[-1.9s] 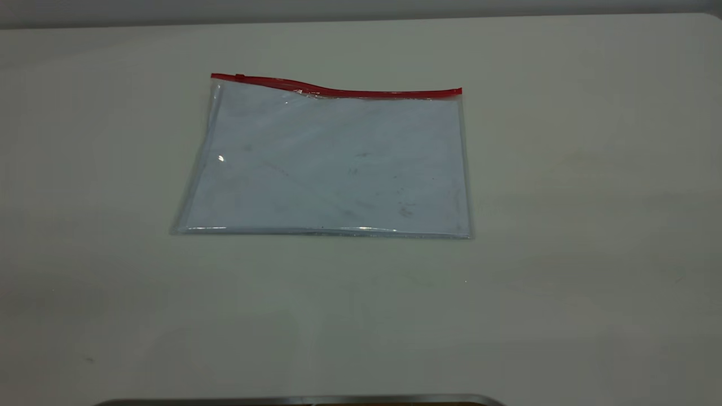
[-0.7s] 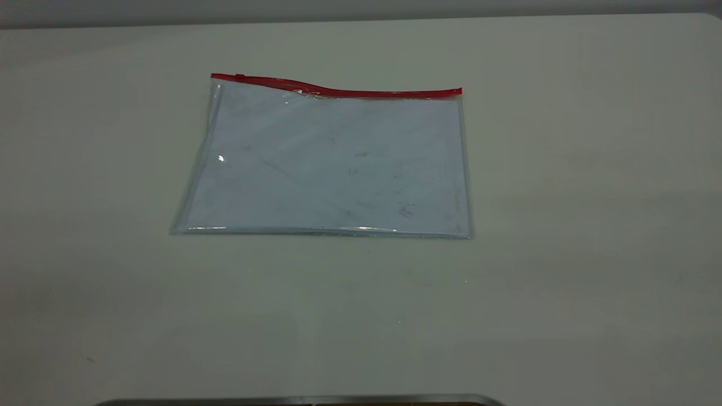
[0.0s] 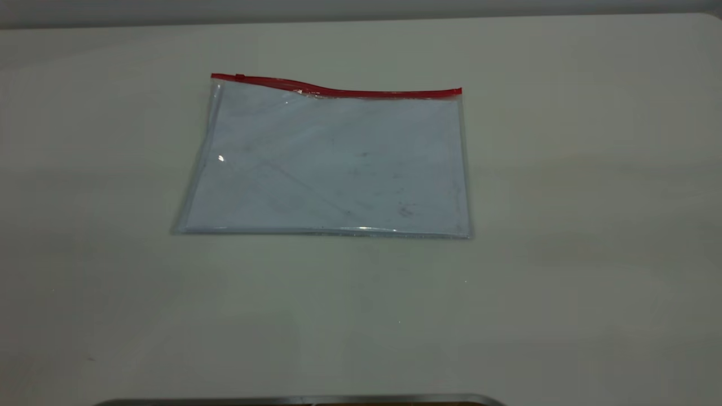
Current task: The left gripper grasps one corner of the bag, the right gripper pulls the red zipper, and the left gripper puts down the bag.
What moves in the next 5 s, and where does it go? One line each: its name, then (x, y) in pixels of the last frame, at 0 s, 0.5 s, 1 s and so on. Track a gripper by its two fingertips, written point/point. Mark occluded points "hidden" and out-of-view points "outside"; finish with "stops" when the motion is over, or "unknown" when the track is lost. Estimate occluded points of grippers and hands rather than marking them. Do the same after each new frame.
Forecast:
clear plastic bag with red zipper: (329, 160) (329, 160) (329, 160) (329, 160) (329, 160) (329, 160) (329, 159) (341, 153) (365, 173) (390, 181) (394, 180)
robot's left gripper: outside outside outside (89, 43)/(121, 35) (177, 81)/(199, 70) (209, 105)/(226, 93) (249, 112)/(263, 102) (265, 68)/(266, 68) (318, 85)/(318, 86) (357, 81)/(357, 83) (363, 75)/(363, 77)
robot's right gripper: outside outside outside (421, 33)/(451, 28) (419, 35)/(449, 32) (419, 35)/(449, 32) (419, 35)/(449, 32) outside (381, 3)/(401, 1) (363, 38)/(380, 37) (362, 40)/(379, 38)

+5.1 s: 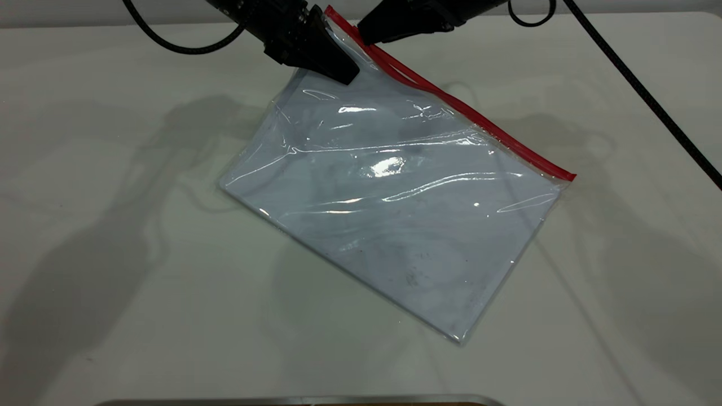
clear plastic bag with red zipper: (394, 180) (396, 182) (399, 184) (395, 167) (386, 136) (366, 107) (369, 92) (367, 113) (363, 151) (368, 177) (368, 178)
robot's left gripper: (363, 75)/(363, 77) (367, 77)/(367, 79) (371, 78)/(371, 80) (370, 75)/(370, 76) (363, 25)/(364, 26) outside outside outside (338, 48)/(345, 43) outside outside
robot's right gripper: (361, 37)/(378, 35) (344, 30)/(361, 28) (344, 34)/(351, 33) (348, 37)/(349, 37) (375, 19)/(376, 19) (433, 53)/(434, 52) (516, 93)/(517, 93) (535, 107)/(538, 106) outside outside outside

